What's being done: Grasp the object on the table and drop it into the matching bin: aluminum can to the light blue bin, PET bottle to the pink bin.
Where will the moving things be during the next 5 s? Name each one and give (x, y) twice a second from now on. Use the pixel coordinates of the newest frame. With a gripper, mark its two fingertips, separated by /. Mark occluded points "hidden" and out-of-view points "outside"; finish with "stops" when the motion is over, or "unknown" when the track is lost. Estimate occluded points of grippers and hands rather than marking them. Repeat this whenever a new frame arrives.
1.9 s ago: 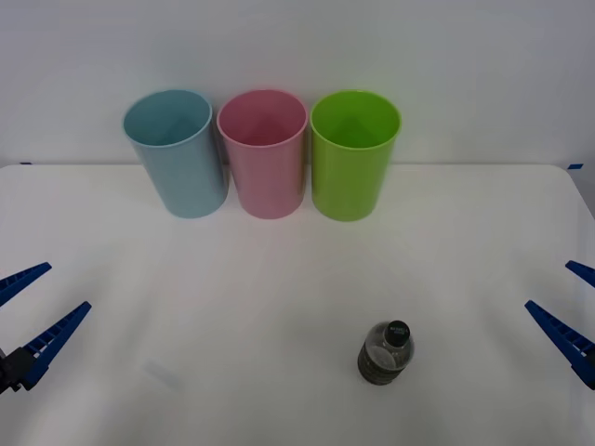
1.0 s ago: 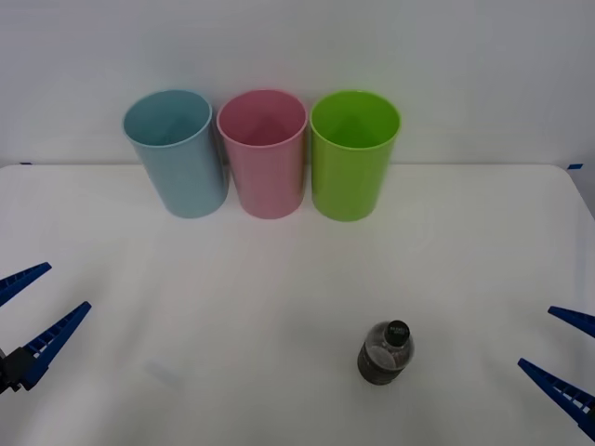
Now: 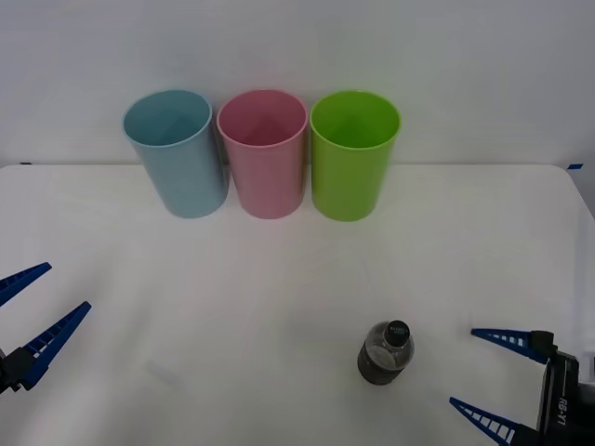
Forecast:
dark PET bottle: (386, 353) (386, 353) (386, 353) (386, 353) (385, 350) (384, 348) (381, 333) (374, 285) (366, 237) (354, 190) (334, 142)
robot's right gripper: (458, 397)/(476, 333) (422, 394)/(439, 333) (385, 388)/(404, 329) (358, 383)/(380, 326) (351, 376)/(374, 323) (360, 352)/(367, 337) (357, 332)/(364, 317) (349, 287)/(357, 272) (341, 238)/(349, 224) (323, 182)/(334, 170) (304, 132)/(317, 123)

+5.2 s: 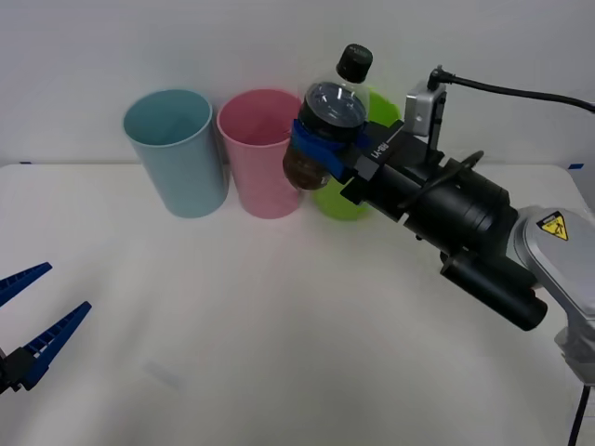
dark PET bottle: (326, 123) (303, 97) (280, 72) (259, 51) (265, 99) (265, 140) (259, 162) stops
robot's right gripper: (295, 115)/(308, 107) (273, 78)/(287, 73) (250, 52)/(264, 49) (237, 41)/(252, 39) (234, 43)/(254, 40) (222, 41)/(277, 31) (237, 40)/(290, 28) (272, 68)/(323, 49) (326, 124)/(373, 97) (384, 200)/(424, 162) (435, 282)/(469, 234)

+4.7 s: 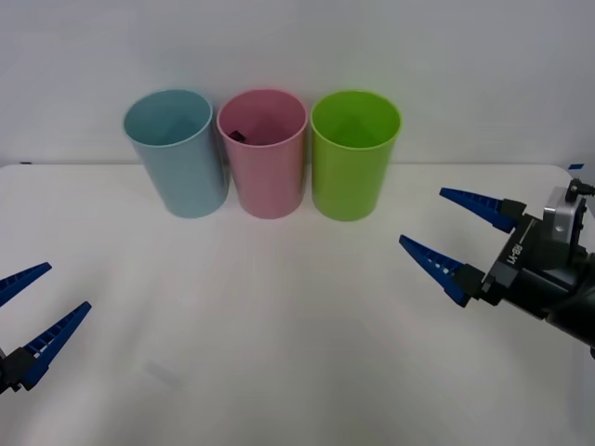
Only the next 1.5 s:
robot's right gripper: (407, 237)/(444, 195) (458, 313)/(492, 263) (493, 351)/(532, 300) (507, 394)/(539, 340)

